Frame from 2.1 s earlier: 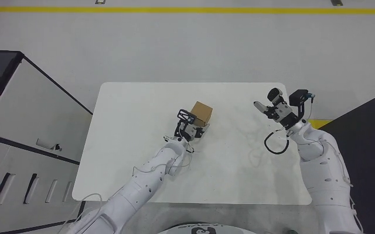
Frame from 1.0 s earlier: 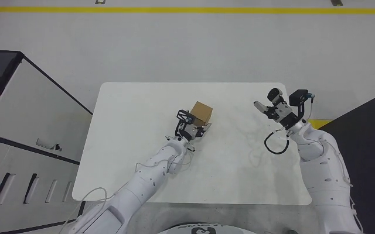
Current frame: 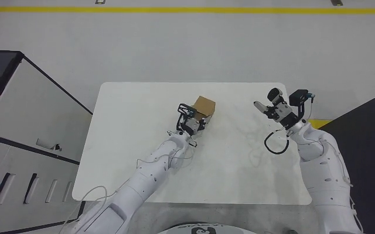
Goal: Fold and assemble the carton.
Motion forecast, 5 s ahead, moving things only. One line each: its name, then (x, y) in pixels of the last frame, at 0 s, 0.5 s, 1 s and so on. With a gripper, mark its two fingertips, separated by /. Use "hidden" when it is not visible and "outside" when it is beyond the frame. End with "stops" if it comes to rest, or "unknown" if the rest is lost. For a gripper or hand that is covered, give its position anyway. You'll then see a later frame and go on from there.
brown cardboard carton: (203, 109) (205, 113) (207, 116) (203, 120) (199, 123) (199, 116) (199, 106) (206, 104) (208, 105) (216, 112) (217, 109)
robot's left gripper: (193, 108)/(210, 116) (202, 108)/(219, 121) (197, 111)/(211, 129) (191, 121)/(200, 142) (188, 112)/(199, 138) (185, 104)/(196, 141) (186, 88)/(196, 131) (194, 82)/(201, 131) (194, 82)/(201, 131) (210, 85)/(208, 141) (209, 82)/(207, 138)

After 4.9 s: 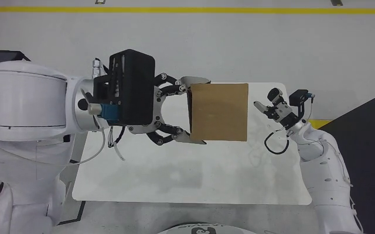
brown cardboard carton: (219, 112) (212, 99) (212, 91) (202, 71) (200, 68) (203, 73) (205, 72) (207, 76) (195, 85) (176, 92) (167, 88)
robot's left gripper: (210, 84)/(207, 140) (202, 81)/(205, 122) (200, 82)/(204, 95) (200, 84)/(196, 74) (198, 83)/(183, 55) (204, 94)/(180, 55) (207, 101)/(183, 61) (211, 107)/(190, 64) (203, 117)/(187, 71) (175, 130)/(170, 82) (168, 123)/(164, 75)

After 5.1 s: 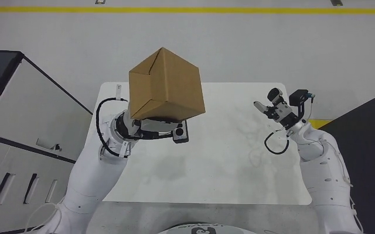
brown cardboard carton: (166, 87) (190, 88) (212, 85) (222, 91) (229, 96) (235, 85) (244, 88) (242, 99) (228, 78) (226, 77) (230, 84)
robot's left gripper: (167, 122)/(163, 75) (193, 117)/(181, 76) (209, 117)/(194, 77) (229, 114)/(214, 74) (225, 119)/(214, 81) (230, 108)/(223, 66) (239, 113)/(230, 69) (239, 126)/(225, 87) (229, 98)/(209, 75) (225, 95)/(210, 75) (229, 112)/(210, 74)

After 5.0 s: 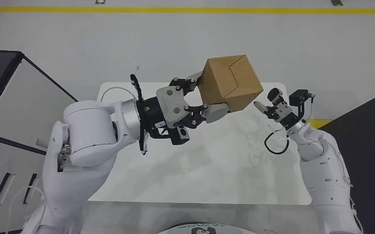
brown cardboard carton: (230, 84) (237, 92) (233, 95) (229, 98) (225, 101) (216, 106) (208, 111) (202, 115) (205, 117) (209, 119) (206, 115)
robot's left gripper: (229, 112)/(210, 74) (233, 121)/(220, 75) (226, 119)/(233, 81) (237, 126)/(245, 87) (207, 98)/(228, 100) (207, 98)/(227, 107) (197, 100)/(196, 130) (192, 93)/(193, 128) (189, 80)/(192, 129) (198, 96)/(196, 146) (200, 87)/(200, 135)

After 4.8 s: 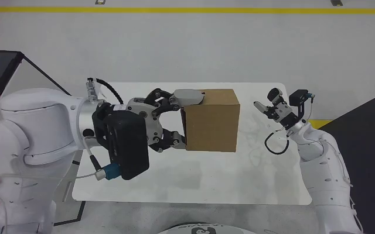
brown cardboard carton: (211, 121) (198, 108) (173, 94) (164, 85) (167, 85) (181, 92) (192, 102) (203, 112) (205, 115) (204, 120) (202, 128)
robot's left gripper: (203, 94)/(202, 143) (193, 86)/(194, 131) (157, 64)/(163, 124) (150, 59)/(153, 119) (163, 64)/(169, 115) (169, 71)/(175, 111) (191, 89)/(193, 119) (199, 95)/(200, 125) (200, 106)/(201, 130) (202, 108)/(202, 131) (198, 120)/(199, 140)

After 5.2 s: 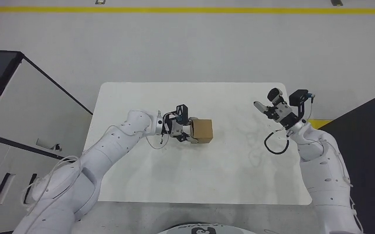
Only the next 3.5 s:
robot's left gripper: (198, 121)/(198, 141) (196, 124)/(197, 142) (193, 120)/(195, 146) (187, 115)/(189, 143) (180, 108)/(183, 139) (173, 109)/(173, 145) (164, 112)/(164, 151) (164, 112)/(164, 151)

